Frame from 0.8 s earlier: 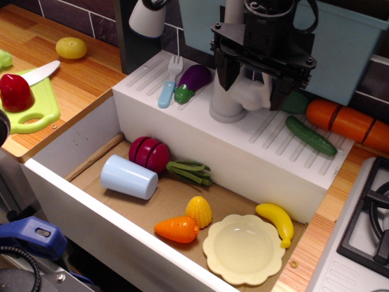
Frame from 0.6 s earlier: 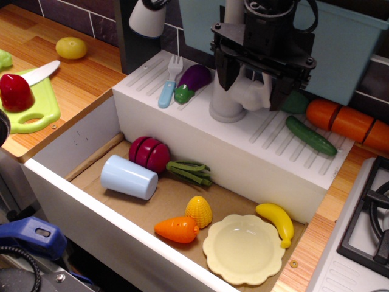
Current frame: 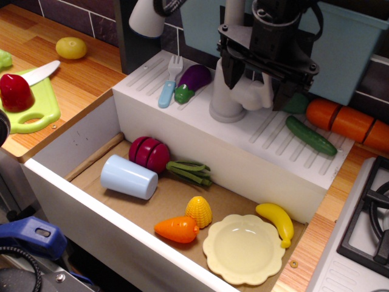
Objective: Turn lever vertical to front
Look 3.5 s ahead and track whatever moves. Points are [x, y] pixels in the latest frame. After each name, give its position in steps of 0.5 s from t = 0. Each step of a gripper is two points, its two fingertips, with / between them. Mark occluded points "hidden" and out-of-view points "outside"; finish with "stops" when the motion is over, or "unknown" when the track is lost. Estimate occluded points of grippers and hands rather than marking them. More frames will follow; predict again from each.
grey faucet lever: [257, 91] [257, 91] [257, 91] [257, 91] [257, 91] [256, 92] [253, 96] [252, 99]
black robot gripper: [231, 89]/[275, 111] [240, 77]/[284, 98] [249, 67]/[294, 89] [255, 70]/[291, 85] [259, 72]/[280, 79] [257, 74]/[273, 81] [249, 87]/[265, 92] [244, 96]/[262, 100]

